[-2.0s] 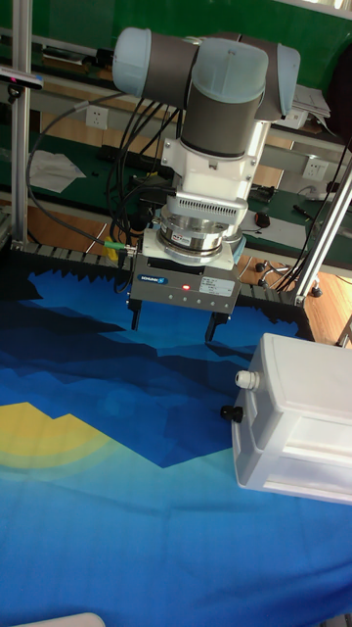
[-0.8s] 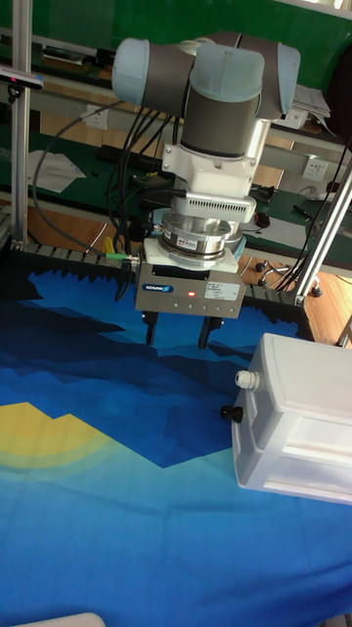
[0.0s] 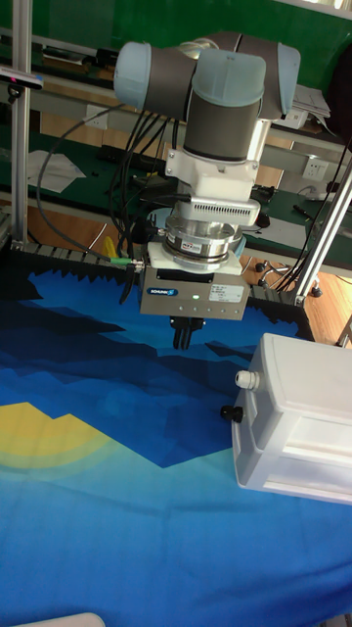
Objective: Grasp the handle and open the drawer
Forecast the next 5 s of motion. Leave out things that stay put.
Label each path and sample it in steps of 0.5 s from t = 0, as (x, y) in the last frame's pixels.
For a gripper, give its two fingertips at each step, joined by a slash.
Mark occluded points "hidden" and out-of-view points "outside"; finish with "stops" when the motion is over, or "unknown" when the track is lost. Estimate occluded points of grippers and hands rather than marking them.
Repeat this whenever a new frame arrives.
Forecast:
black two-finger gripper: (178, 348)/(184, 349) (177, 349)/(183, 350) (169, 348)/(176, 349) (189, 350)/(194, 349) (200, 345)/(205, 343) (201, 340)/(204, 339) (210, 344)/(211, 341) (218, 346)/(219, 344) (216, 341)/(217, 339) (215, 337)/(216, 334) (221, 336)/(222, 333)

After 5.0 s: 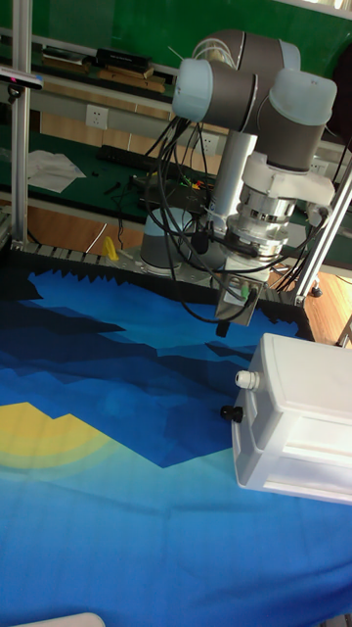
black two-finger gripper: (221, 336)/(222, 333) (216, 333)/(217, 331) (215, 333)/(216, 330) (216, 335)/(217, 332) (218, 336)/(219, 334) (218, 337)/(219, 334) (215, 336)/(216, 333) (215, 333)/(216, 330) (218, 333)/(219, 331) (221, 336)/(222, 333) (218, 351)/(220, 348)

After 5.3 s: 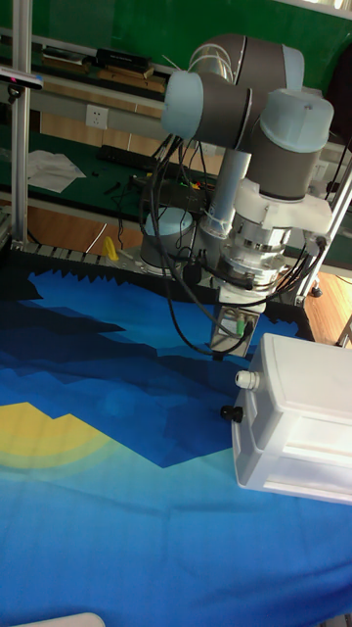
black two-finger gripper: (217, 360)/(218, 358) (218, 372)/(219, 369) (218, 383)/(219, 380) (218, 384)/(219, 381) (217, 382)/(218, 379) (220, 383)/(221, 379) (224, 384)/(225, 381) (227, 385)/(228, 382) (223, 384)/(224, 381) (219, 383)/(221, 380) (218, 385)/(219, 381)

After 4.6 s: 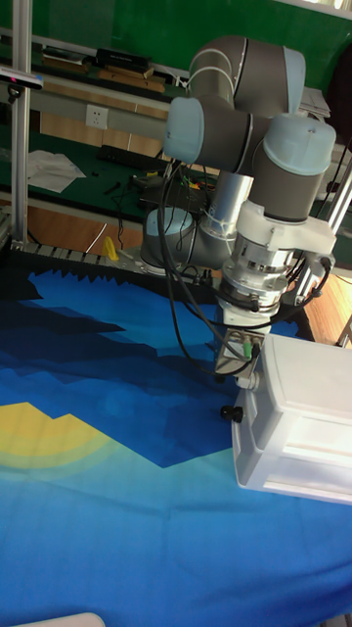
black two-finger gripper: (219, 383)/(221, 380) (218, 385)/(219, 382) (217, 387)/(218, 384) (220, 388)/(221, 385) (226, 388)/(227, 385) (231, 388)/(233, 385) (233, 386)/(235, 383) (234, 384)/(236, 381) (235, 381)/(237, 378) (234, 390)/(239, 370) (239, 395)/(246, 362)

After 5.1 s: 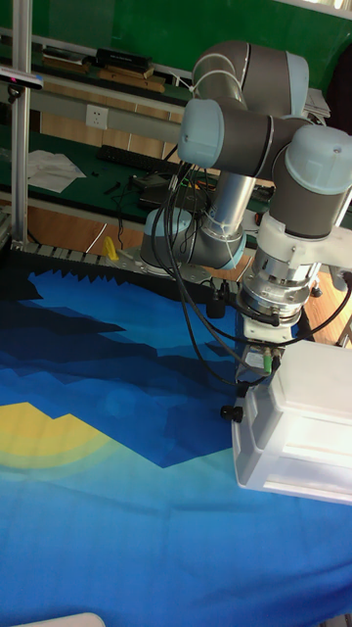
black two-finger gripper: (241, 396)/(248, 361) (241, 396)/(248, 360) (240, 395)/(248, 360) (240, 394)/(247, 359) (239, 395)/(247, 360) (237, 396)/(246, 361) (238, 397)/(247, 362) (239, 398)/(248, 364) (240, 398)/(248, 365) (241, 393)/(247, 368) (244, 388)/(248, 371)

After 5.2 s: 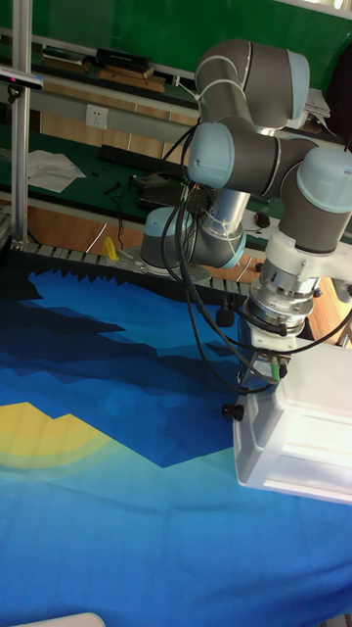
black two-finger gripper: (245, 387)/(248, 371) (245, 387)/(248, 372) (245, 387)/(248, 372) (244, 387)/(248, 372) (242, 387)/(246, 372) (240, 387)/(244, 372) (238, 386)/(241, 371) stops

